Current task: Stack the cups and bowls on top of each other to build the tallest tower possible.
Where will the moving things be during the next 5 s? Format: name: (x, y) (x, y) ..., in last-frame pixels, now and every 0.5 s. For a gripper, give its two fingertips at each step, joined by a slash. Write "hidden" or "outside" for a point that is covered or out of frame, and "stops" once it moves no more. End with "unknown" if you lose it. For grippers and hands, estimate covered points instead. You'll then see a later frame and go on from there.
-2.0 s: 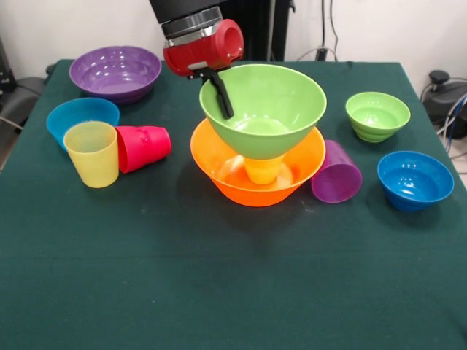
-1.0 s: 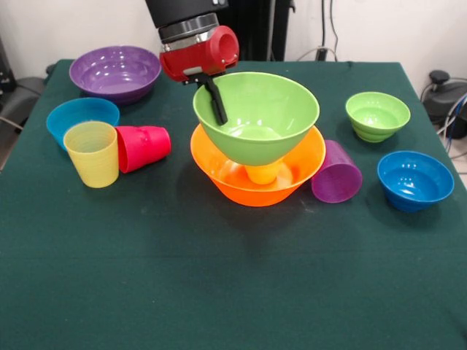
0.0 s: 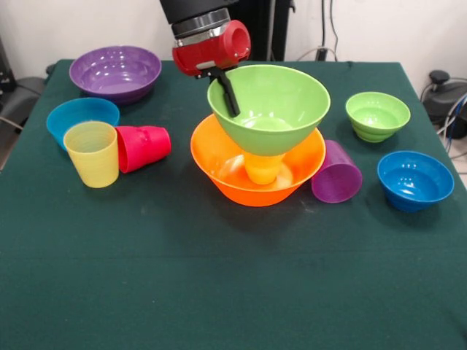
large green bowl: (268, 110) (271, 111) (273, 105) (272, 103) (267, 106) (271, 110) (272, 113) (271, 113) (266, 108) (271, 101) (268, 101)
robot gripper: (231, 115)/(236, 115) (233, 116)/(239, 116) (235, 111)/(241, 111) (235, 109)/(240, 109) (231, 111)/(236, 111) (238, 116)/(243, 116) (240, 119)/(245, 119) (239, 120)/(244, 120) (232, 121)/(250, 116) (229, 123)/(257, 119) (227, 123)/(255, 119)

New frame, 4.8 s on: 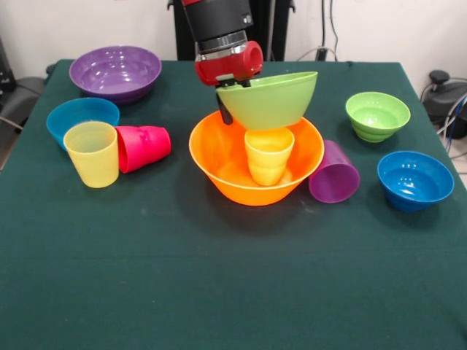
large green bowl: (269, 100) (265, 102) (265, 104) (267, 104) (268, 104) (263, 105) (265, 106) (266, 106) (270, 109) (273, 114) (277, 118)
ribbed yellow cup: (269, 155) (265, 157) (265, 158) (265, 158) (265, 158) (264, 159) (264, 159) (264, 159) (263, 162) (260, 165) (258, 168)
robot gripper: (228, 123)/(255, 119) (227, 123)/(255, 119) (227, 122)/(255, 118) (224, 121)/(253, 118) (218, 122)/(248, 119) (213, 122)/(243, 119) (216, 123)/(246, 120) (216, 119)/(246, 116) (222, 118)/(253, 115) (225, 118)/(256, 115) (227, 118)/(258, 116)

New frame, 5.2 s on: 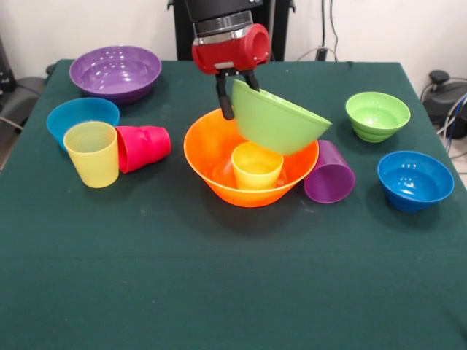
large green bowl: (279, 120) (278, 121) (271, 121) (259, 120) (258, 121) (262, 122) (257, 127) (322, 208) (332, 214) stops
ribbed yellow cup: (258, 168) (254, 169) (248, 171) (241, 172) (241, 172) (241, 172) (244, 172) (260, 166) stops
robot gripper: (229, 119)/(260, 116) (227, 122)/(258, 119) (219, 123)/(249, 121) (205, 122)/(235, 120) (202, 123)/(233, 121) (207, 125)/(238, 122) (194, 119)/(222, 116) (162, 104)/(185, 101) (191, 109)/(218, 108) (225, 120)/(255, 117) (212, 125)/(242, 124)

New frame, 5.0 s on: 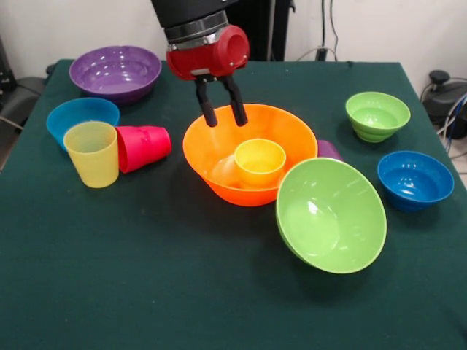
robot gripper: (212, 125)/(242, 124) (175, 126)/(202, 126) (144, 126)/(167, 129) (134, 125)/(158, 133) (105, 116)/(134, 128) (56, 108)/(81, 123) (42, 118)/(64, 136) (52, 125)/(73, 144) (59, 128)/(80, 146) (50, 124)/(71, 142) (39, 110)/(57, 129)

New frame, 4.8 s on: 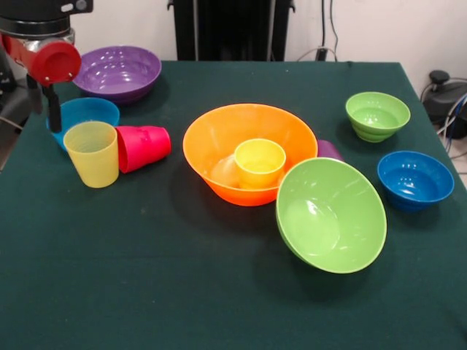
translucent pale yellow cup: (93, 154) (93, 154) (93, 154) (93, 154) (93, 154) (93, 154) (93, 154) (93, 154) (98, 154) (108, 155) (99, 155)
robot gripper: (37, 113)/(55, 132) (43, 102)/(62, 120) (57, 99)/(75, 117) (60, 109)/(78, 126) (67, 122)/(85, 138) (81, 133)/(99, 150) (82, 134)/(99, 151) (81, 132)/(98, 149) (93, 138)/(112, 155) (107, 147)/(127, 163) (96, 143)/(115, 158)

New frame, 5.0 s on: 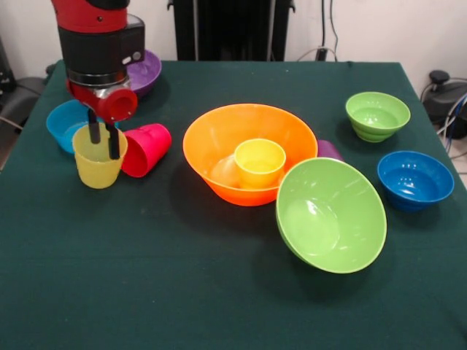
translucent pale yellow cup: (99, 155) (91, 155) (90, 155) (91, 155) (91, 155) (91, 155) (91, 155) (94, 154) (104, 148) (106, 144) (95, 143)
pink cup: (142, 149) (142, 149) (142, 149) (142, 149) (142, 149) (142, 149) (142, 149) (143, 149) (149, 144) (154, 142) (150, 146)
robot gripper: (96, 143)/(115, 158) (67, 126)/(84, 142) (52, 117)/(68, 133) (76, 126)/(94, 142) (95, 132)/(114, 148) (103, 135)/(122, 150) (102, 138)/(120, 154) (109, 146)/(126, 162) (117, 153)/(134, 169) (121, 159)/(126, 164) (104, 157)/(109, 162)

